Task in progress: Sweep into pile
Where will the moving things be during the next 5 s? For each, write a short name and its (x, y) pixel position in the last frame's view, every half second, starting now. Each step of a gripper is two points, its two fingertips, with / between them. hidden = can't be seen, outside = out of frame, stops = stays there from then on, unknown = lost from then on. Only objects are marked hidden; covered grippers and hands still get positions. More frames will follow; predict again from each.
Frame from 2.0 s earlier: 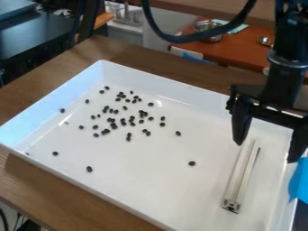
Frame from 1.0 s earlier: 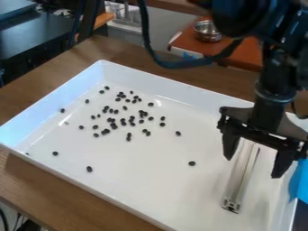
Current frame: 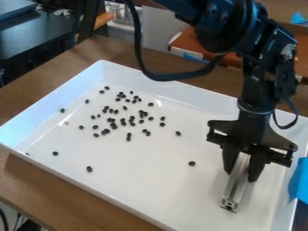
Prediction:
silver aluminum bar: (240, 175) (213, 164) (186, 154) (155, 142) (119, 129) (96, 121) (85, 111) (124, 100) (130, 106) (135, 111) (133, 108)
dark coffee beans: (121, 119) (121, 118) (120, 118) (115, 117) (107, 115) (94, 111) (87, 110) stops
black robot gripper: (229, 173)/(252, 181) (203, 161)/(224, 168) (177, 149)/(196, 156) (146, 136)/(162, 143) (110, 124)/(126, 131) (86, 118)/(101, 124) (74, 108)/(90, 114) (113, 98)/(130, 104) (119, 104)/(136, 109) (126, 109)/(143, 114) (124, 106)/(141, 110)

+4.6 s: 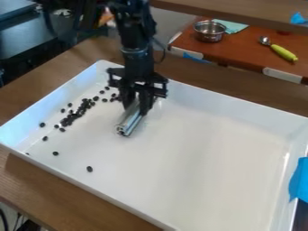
silver aluminum bar: (136, 112) (133, 107) (129, 102) (133, 105) (140, 114) (141, 113) (125, 107) (114, 106) (107, 108) (99, 110) (86, 117)
dark coffee beans: (87, 111) (86, 111) (86, 111) (86, 110) (86, 110) (87, 109) (85, 109) (80, 110) (75, 113) (71, 115) (67, 117)
large white tray: (166, 148) (166, 148) (166, 148) (167, 148) (167, 148) (168, 146) (167, 146) (166, 148) (165, 150) (163, 152) (163, 154)
black robot gripper: (128, 110)/(144, 115) (124, 105)/(140, 109) (120, 100)/(137, 104) (123, 103)/(141, 107) (133, 111)/(150, 116) (133, 111)/(150, 115) (115, 105)/(132, 109) (105, 105)/(122, 107) (97, 108)/(115, 108) (89, 111)/(107, 110) (75, 116)/(93, 118)

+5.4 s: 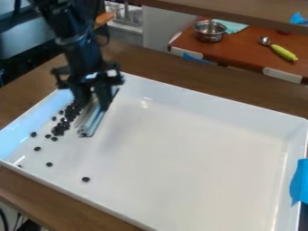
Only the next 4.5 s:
silver aluminum bar: (97, 110) (124, 149) (125, 157) (109, 156) (85, 145) (65, 133) (90, 122) (131, 121) (189, 150) (225, 168)
black robot gripper: (84, 109)/(105, 110) (113, 145)/(133, 150) (113, 153)/(131, 159) (98, 152)/(116, 158) (76, 143)/(92, 149) (56, 131)/(71, 138) (81, 120)/(97, 127) (120, 117)/(140, 124) (178, 147)/(199, 154) (209, 163)/(237, 172)

